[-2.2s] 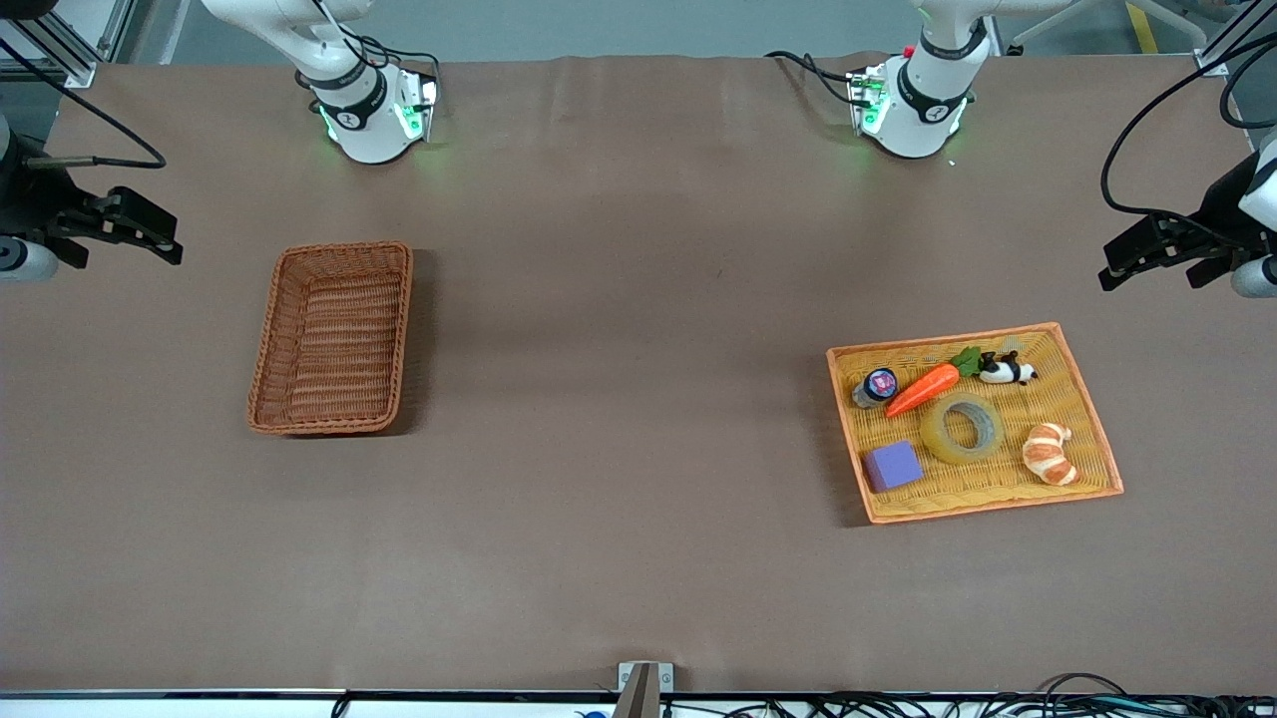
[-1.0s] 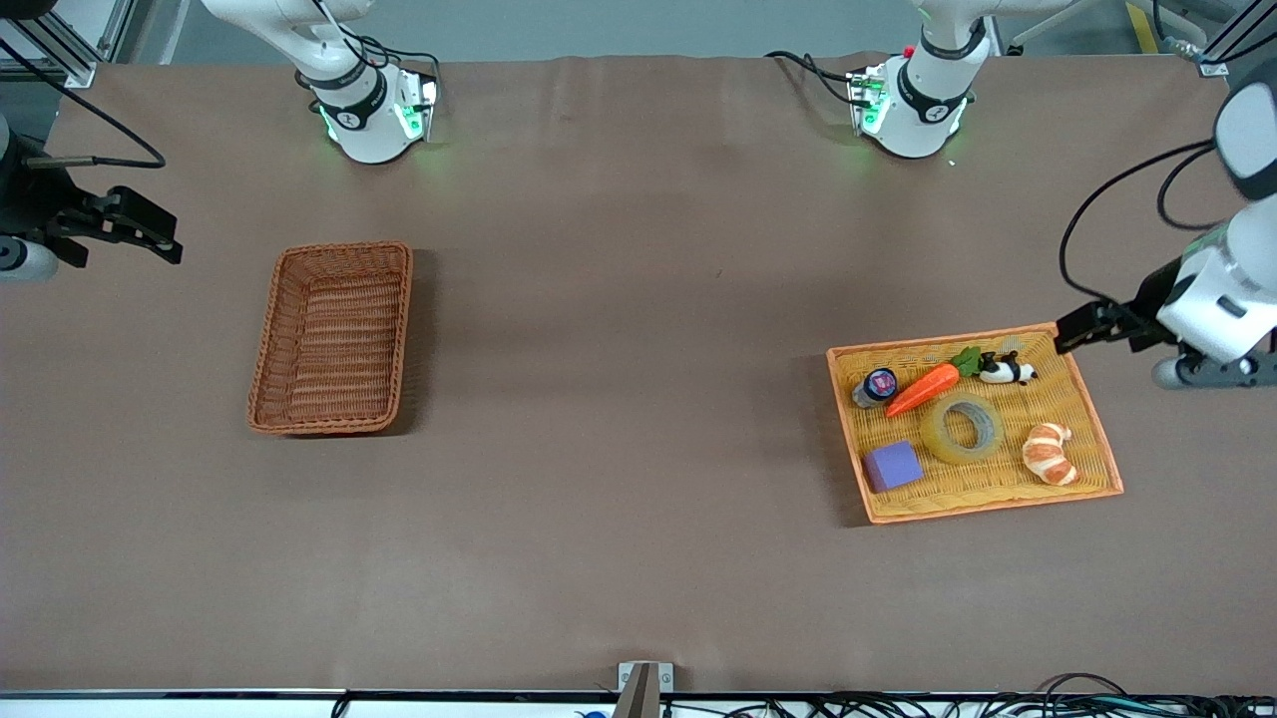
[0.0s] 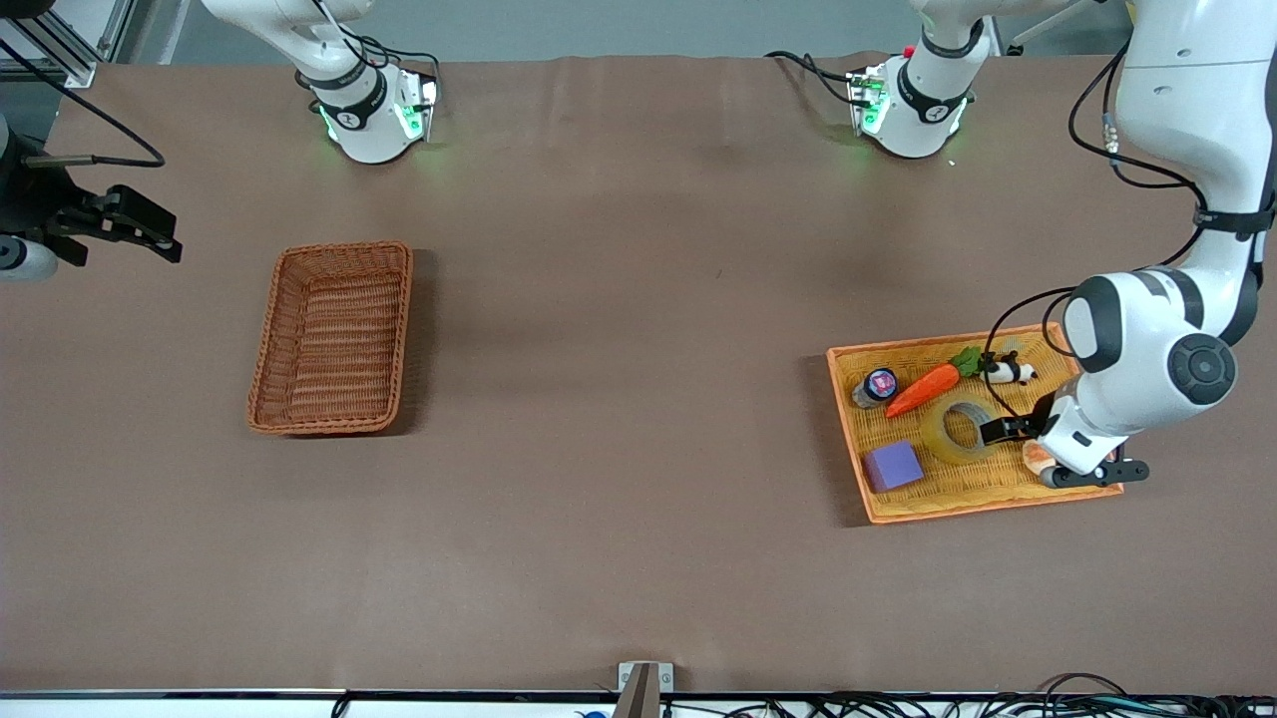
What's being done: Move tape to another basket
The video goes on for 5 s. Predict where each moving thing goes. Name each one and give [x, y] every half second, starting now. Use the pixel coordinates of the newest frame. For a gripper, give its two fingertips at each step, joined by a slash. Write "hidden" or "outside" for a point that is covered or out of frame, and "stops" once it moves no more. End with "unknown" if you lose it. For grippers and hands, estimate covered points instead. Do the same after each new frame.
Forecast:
yellowish tape roll: [960, 427] [960, 427] [978, 434] [953, 422] [811, 384] [667, 366] [577, 369] [571, 380] stops
robot's left gripper: [986, 439]/[1038, 433] [965, 422]/[1010, 418] [981, 424]/[993, 423] [1020, 425]/[1034, 425] [825, 388]/[839, 391] [653, 361]/[665, 364] [594, 375]/[606, 378] [587, 379]/[604, 383] [608, 373]/[651, 381] [776, 388]/[844, 391] [975, 363]/[1049, 365]
robot's right gripper: [88, 257]/[175, 254] [88, 257]/[175, 254] [89, 257]/[176, 254] [91, 257]/[177, 254] [92, 257]/[179, 253] [92, 257]/[178, 253] [92, 257]/[178, 253] [91, 257]/[178, 254] [112, 259]/[198, 253] [321, 310]/[392, 303] [489, 351]/[547, 347]

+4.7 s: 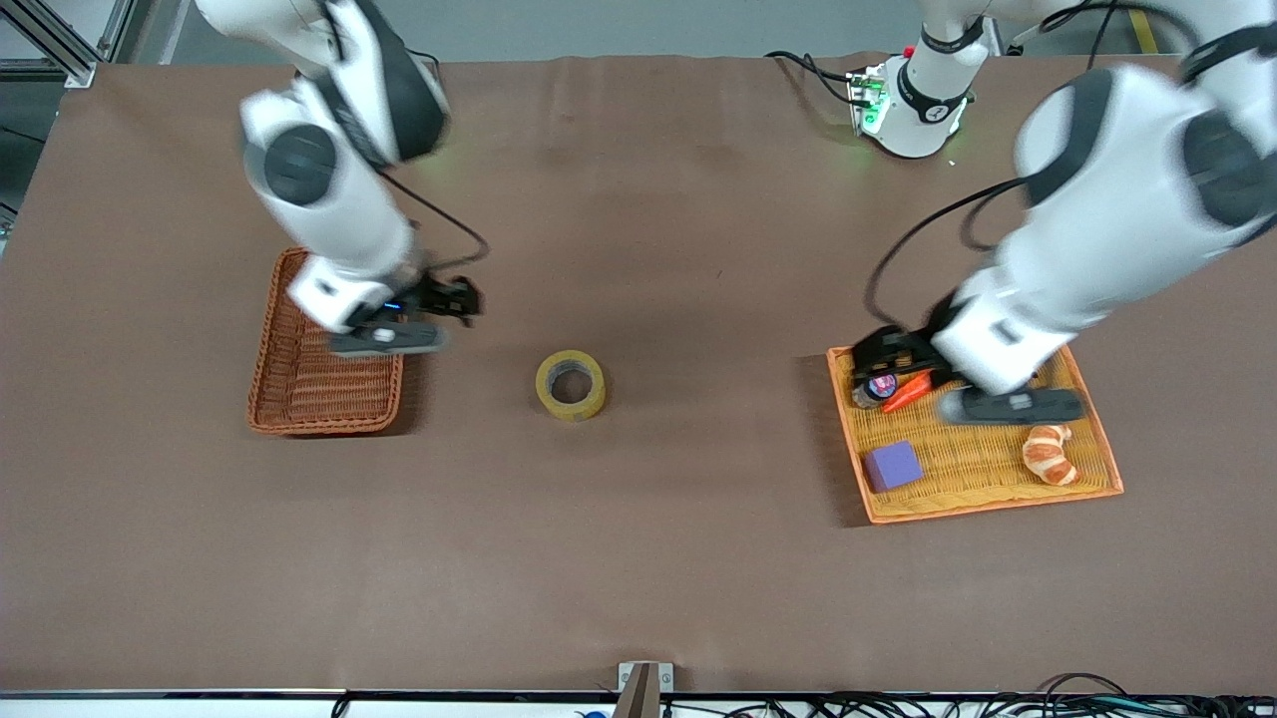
yellowish tape roll: [571, 385] [571, 385] [571, 385] [573, 384] [576, 383] [518, 370] [431, 352] [344, 333] stops
robot's left gripper: [849, 381]/[919, 382] [1018, 352]/[1093, 354] [1068, 325]/[1144, 324] [1098, 293]/[1180, 293] [1095, 288]/[1180, 289] [1081, 281]/[1165, 284] [1087, 258]/[1171, 258] [1097, 260]/[1181, 259] [1083, 283]/[1167, 284] [1060, 291]/[1144, 294] [1055, 290]/[1139, 294]
robot's right gripper: [396, 325]/[462, 320] [505, 363]/[560, 360] [522, 376]/[574, 373] [531, 380]/[581, 378] [544, 386]/[560, 385] [532, 382]/[545, 382] [412, 354]/[427, 356] [295, 335]/[309, 334] [300, 335]/[313, 334] [315, 339]/[327, 337] [307, 340]/[323, 338]

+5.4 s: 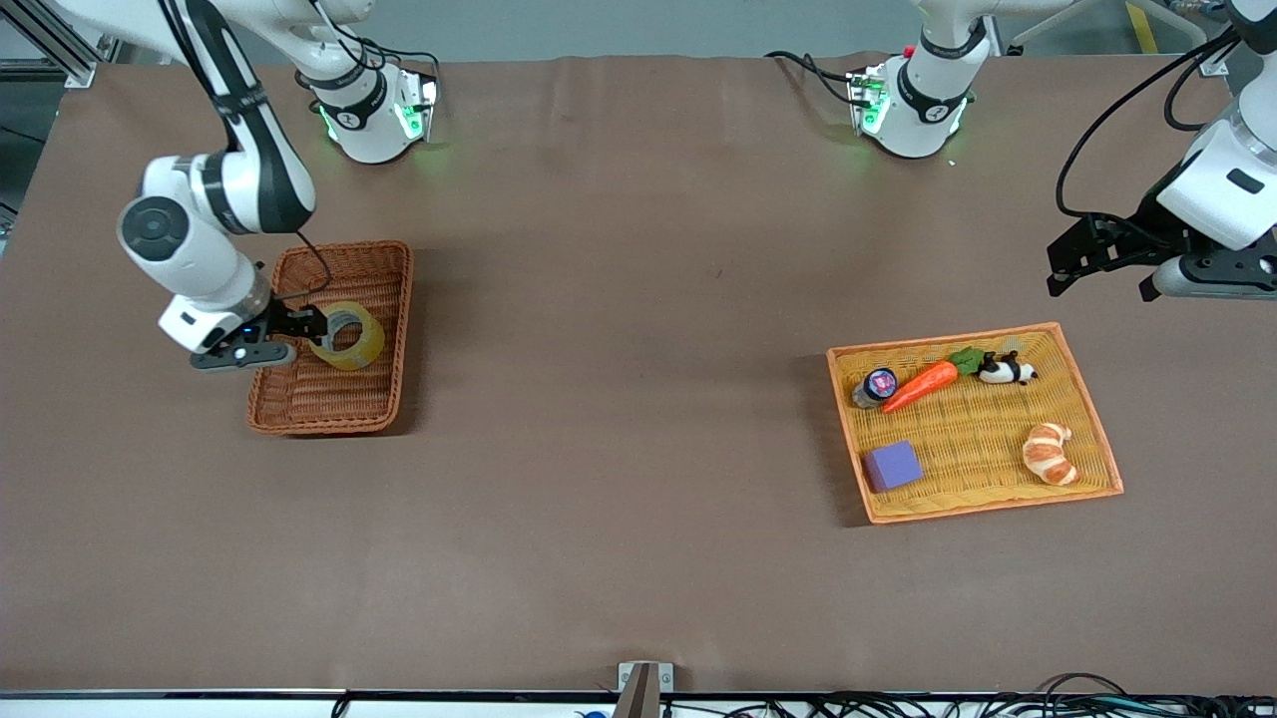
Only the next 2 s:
robot's right gripper: [263, 347]/[313, 341] [168, 336]/[242, 331] [99, 289]/[182, 286] [38, 243]/[123, 244] [51, 265]/[134, 268]

